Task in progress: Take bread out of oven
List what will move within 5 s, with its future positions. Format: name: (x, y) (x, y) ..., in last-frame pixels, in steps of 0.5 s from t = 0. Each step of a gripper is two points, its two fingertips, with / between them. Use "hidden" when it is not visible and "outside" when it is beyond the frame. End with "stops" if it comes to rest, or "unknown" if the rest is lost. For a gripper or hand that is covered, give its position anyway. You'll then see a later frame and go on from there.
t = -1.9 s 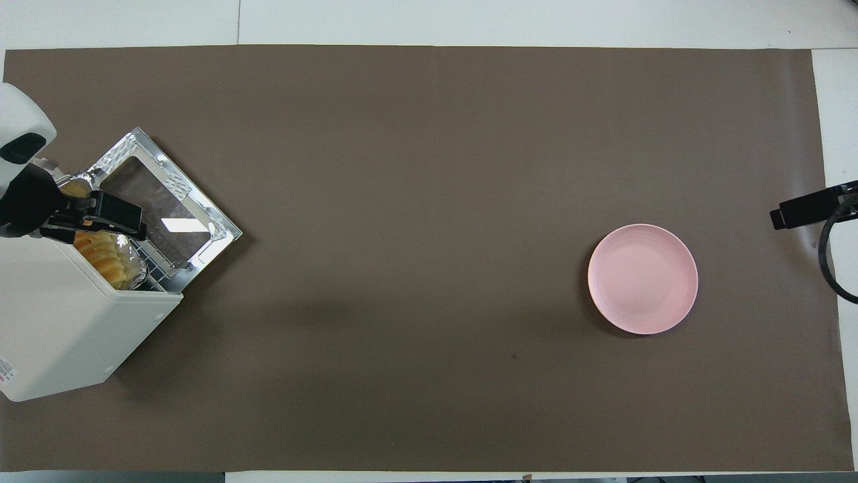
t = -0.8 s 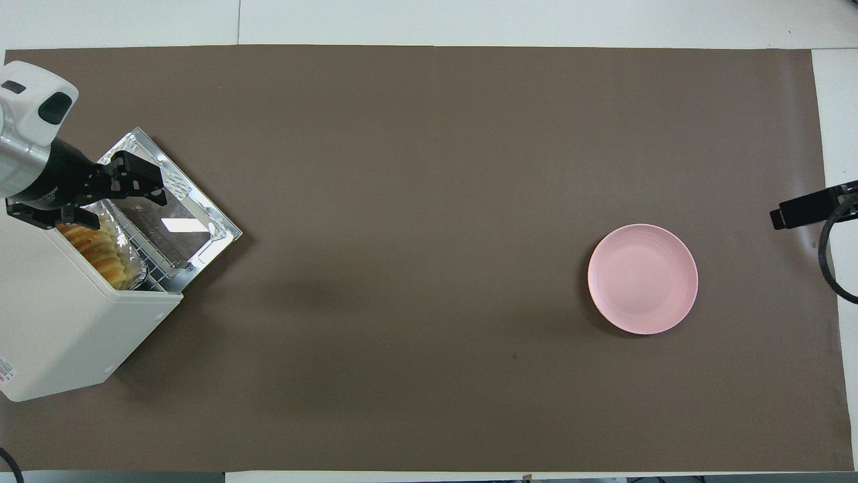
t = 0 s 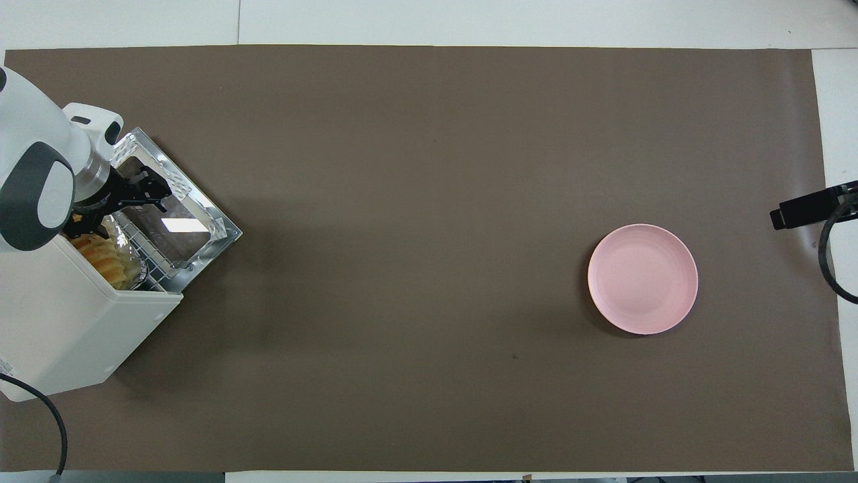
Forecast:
aluminium foil tray: (91, 237) (95, 237) (107, 228) (257, 218) (341, 223) (351, 235) stops
golden ridged bread loaf: (94, 248) (97, 247) (108, 235) hidden hidden hidden (353, 240) stops
robot's left gripper: (158, 205)/(104, 230) (152, 224)/(127, 236) (151, 222)/(150, 222) (284, 182)/(283, 183) (393, 243)/(392, 244) (387, 242)/(380, 243) (302, 183)/(251, 199) (132, 227)/(62, 238) (129, 260)/(59, 267) (129, 256)/(59, 264) (110, 254)/(37, 260)
robot's right gripper: (853, 204)/(779, 219) (853, 204)/(779, 219) (853, 204)/(779, 219) (853, 204)/(779, 219) (853, 204)/(779, 219) (853, 204)/(779, 219) (853, 204)/(779, 219) (849, 204)/(775, 219) (849, 204)/(774, 220) (769, 194)/(696, 205) (585, 203)/(523, 201)

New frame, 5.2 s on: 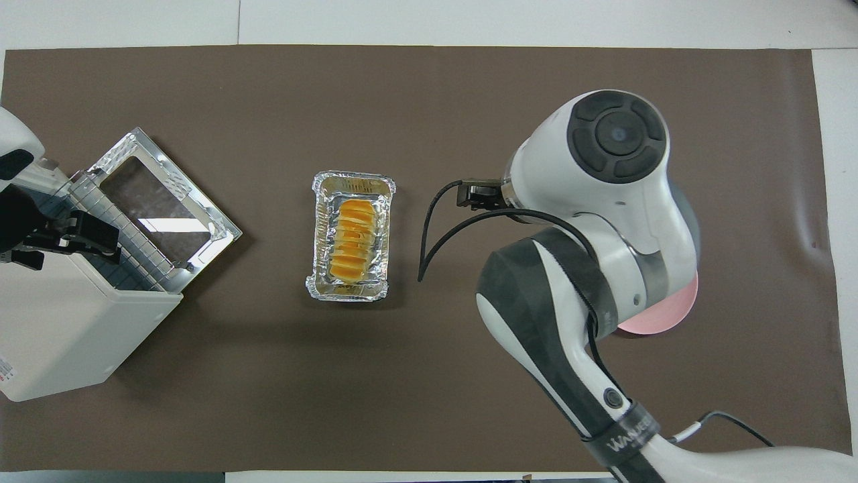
aluminium foil tray: (351, 236) (351, 236) (351, 236) (351, 236) (351, 236) (354, 235) (359, 232) (447, 156) (549, 134) (575, 129) (597, 125)
golden ridged bread loaf: (353, 240) (353, 240) (353, 240) (353, 240) (352, 240) (354, 239) (359, 236) (449, 162) (546, 139) (570, 135) (589, 132)
robot's right gripper: (535, 208)/(476, 203) (473, 214)/(419, 203) (446, 198)/(396, 187) (426, 210)/(376, 205) (422, 224)/(376, 227) (399, 228)/(384, 230) (394, 227)/(393, 227) (486, 150)/(485, 150) (588, 123)/(587, 123) (627, 120)/(626, 121) (641, 108)/(640, 108)

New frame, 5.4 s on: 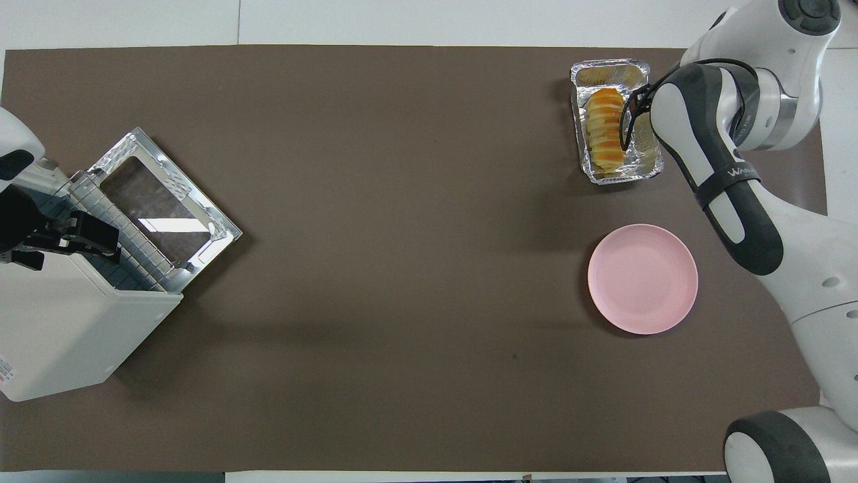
golden ridged bread loaf: (606, 129) (606, 129) hidden (606, 129) (606, 129) (607, 129) (618, 130) (633, 183) (637, 250) (634, 280) (629, 279)
robot's right gripper: (658, 106)/(633, 110) (660, 98)/(611, 110) (628, 107)/(580, 116) (636, 106)/(588, 114) (629, 111)/(583, 117) (609, 117)/(594, 118) (614, 119)/(610, 119) (640, 155)/(634, 156) (634, 253)/(629, 253) (637, 270)/(632, 270) (654, 260)/(624, 263)

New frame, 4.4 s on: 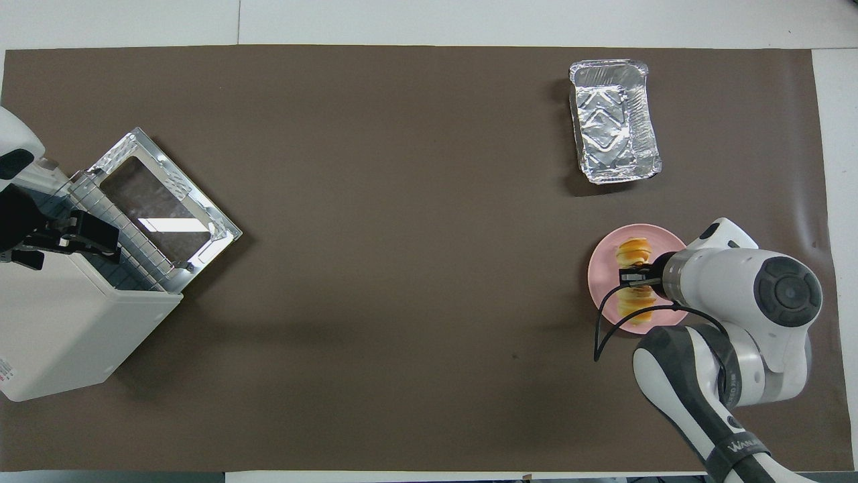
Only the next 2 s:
robot's right gripper: (637, 269)/(632, 269) (646, 266)/(625, 268) (699, 230)/(643, 236) (793, 225)/(726, 240) (843, 237)/(771, 253)

